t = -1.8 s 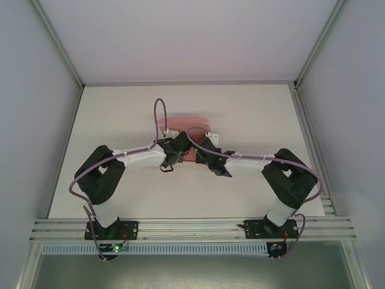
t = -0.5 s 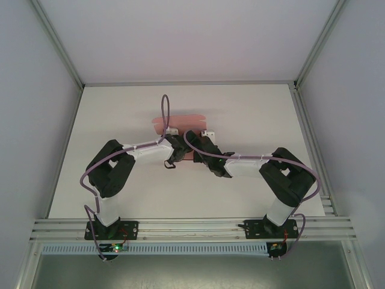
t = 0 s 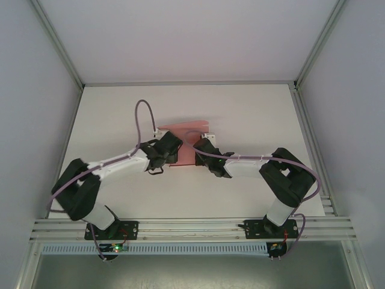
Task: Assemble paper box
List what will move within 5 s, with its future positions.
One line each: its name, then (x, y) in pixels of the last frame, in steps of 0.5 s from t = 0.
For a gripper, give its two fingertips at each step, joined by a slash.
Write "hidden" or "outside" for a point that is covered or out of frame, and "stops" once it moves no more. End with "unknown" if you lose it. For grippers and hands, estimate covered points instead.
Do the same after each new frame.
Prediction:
pink paper box: (185, 142) (187, 141) (187, 141) (195, 140) (195, 139) (196, 134) (193, 131) (181, 133) (176, 125) (185, 123) (192, 141)
robot's left gripper: (157, 151)/(173, 151) (139, 145)/(160, 143) (144, 142)/(162, 141) (147, 151)/(164, 149) (148, 152)/(165, 149) (149, 153)/(165, 149) (137, 143)/(154, 137) (158, 143)/(173, 140) (165, 143)/(181, 144) (160, 146)/(178, 148) (124, 158)/(146, 154)
robot's right gripper: (200, 151)/(201, 151) (196, 147)/(210, 147) (199, 144)/(212, 141) (196, 151)/(209, 148) (206, 148)/(218, 147) (210, 151)/(211, 151) (209, 127)/(209, 126) (191, 132)/(192, 131) (186, 121)/(186, 121) (191, 123)/(191, 123) (208, 153)/(209, 153)

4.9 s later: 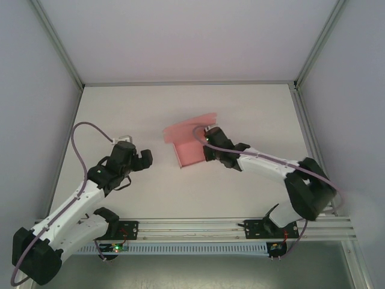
pink paper box: (192, 139) (192, 148) (192, 154) (192, 154) (190, 156) (189, 153) (190, 143) (190, 136) (190, 136) (189, 141) (188, 149)
robot's left gripper: (126, 157)/(148, 153) (125, 159)/(146, 155) (146, 153)/(165, 156) (160, 144)/(174, 151) (169, 148)/(175, 153) (165, 150)/(170, 154) (168, 142)/(168, 143) (173, 126)/(174, 126) (178, 126)/(178, 126) (177, 139)/(179, 139) (167, 148)/(181, 148)
robot's right gripper: (207, 145)/(208, 145) (205, 157)/(213, 155) (212, 137)/(226, 132) (204, 138)/(209, 127) (203, 141)/(205, 132) (204, 141)/(204, 141) (203, 131)/(204, 131) (204, 122)/(204, 122) (205, 126)/(205, 126) (205, 135)/(205, 135) (202, 142)/(202, 142)

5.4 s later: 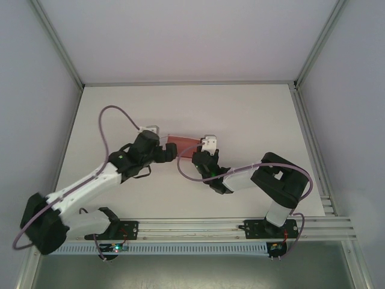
pink paper box: (183, 147) (179, 152) (178, 153) (178, 154) (181, 155) (183, 155) (184, 156) (180, 156) (177, 155) (180, 151) (191, 146)
robot's left gripper: (153, 148)/(174, 147) (140, 142)/(160, 135) (152, 151)/(168, 146) (155, 152)/(168, 149) (157, 152)/(170, 149) (158, 155)/(172, 152) (169, 150)/(174, 149) (164, 153)/(166, 152) (162, 154)/(163, 153) (157, 150)/(162, 147) (183, 127)/(195, 148)
robot's right gripper: (201, 143)/(201, 143) (194, 145)/(194, 145) (185, 162)/(199, 154) (191, 158)/(210, 147) (191, 149)/(205, 149) (193, 147)/(200, 147) (193, 147)/(203, 148) (189, 146)/(202, 148) (181, 147)/(189, 151) (182, 144)/(186, 147) (203, 139)/(206, 144)

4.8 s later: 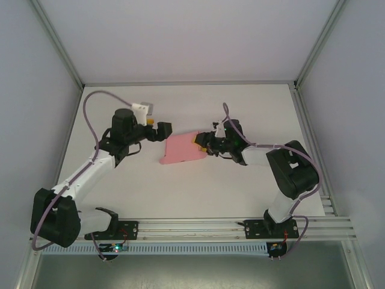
pink paper box: (183, 148) (200, 143) (200, 145) (200, 144) (189, 154) (188, 157) (187, 158) (185, 157) (184, 155) stops
robot's left gripper: (155, 121)/(172, 124) (185, 137)/(190, 160) (192, 140)/(194, 155) (192, 140)/(193, 149) (178, 154)/(178, 162) (179, 155)/(180, 163) (179, 156)/(180, 163) (178, 155)/(179, 162) (178, 154)/(179, 161) (178, 153)/(180, 161) (181, 145)/(185, 157)
robot's right gripper: (192, 140)/(195, 144) (213, 137)/(215, 144) (212, 139)/(213, 147) (220, 127)/(223, 145) (217, 127)/(234, 121) (203, 148)/(208, 143) (204, 155)/(208, 150) (202, 148)/(202, 148) (199, 146)/(199, 146) (200, 147)/(200, 147) (197, 149)/(197, 149)

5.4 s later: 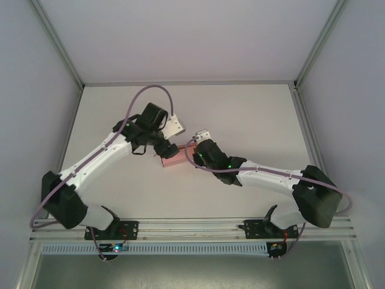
pink paper box: (179, 155) (172, 150) (168, 147) (169, 146) (169, 145) (167, 146) stops
robot's left gripper: (167, 133)/(176, 148) (142, 139)/(161, 148) (134, 145)/(153, 150) (151, 146)/(161, 146) (153, 144)/(161, 144) (147, 147)/(158, 146) (137, 143)/(151, 143) (147, 143)/(148, 144) stops
robot's right gripper: (196, 147)/(196, 147) (190, 139)/(190, 139) (185, 138)/(185, 138) (184, 138)/(184, 138) (183, 136)/(183, 136) (181, 137)/(181, 137) (181, 137)/(181, 137) (181, 137)/(181, 137) (181, 137)/(181, 137) (180, 138)/(180, 138) (180, 140)/(181, 140)

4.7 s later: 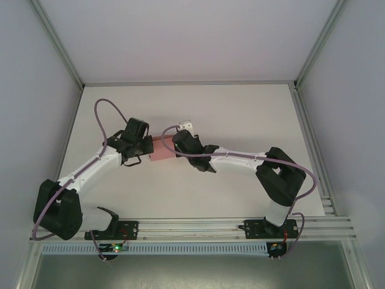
robot's left gripper: (148, 145)/(148, 145) (145, 149)/(150, 148) (135, 150)/(154, 142) (136, 154)/(149, 139) (143, 150)/(150, 140) (145, 148)/(149, 141) (144, 149)/(148, 143) (144, 150)/(149, 144) (147, 153)/(149, 150) (147, 152)/(149, 150) (133, 140)/(151, 130)
robot's right gripper: (180, 139)/(180, 139) (180, 141)/(180, 141) (180, 142)/(180, 142) (180, 141)/(180, 141) (179, 142)/(180, 142) (175, 144)/(180, 142) (173, 136)/(187, 133) (175, 136)/(184, 136) (178, 141)/(181, 141) (180, 139)/(180, 139) (174, 127)/(189, 126)

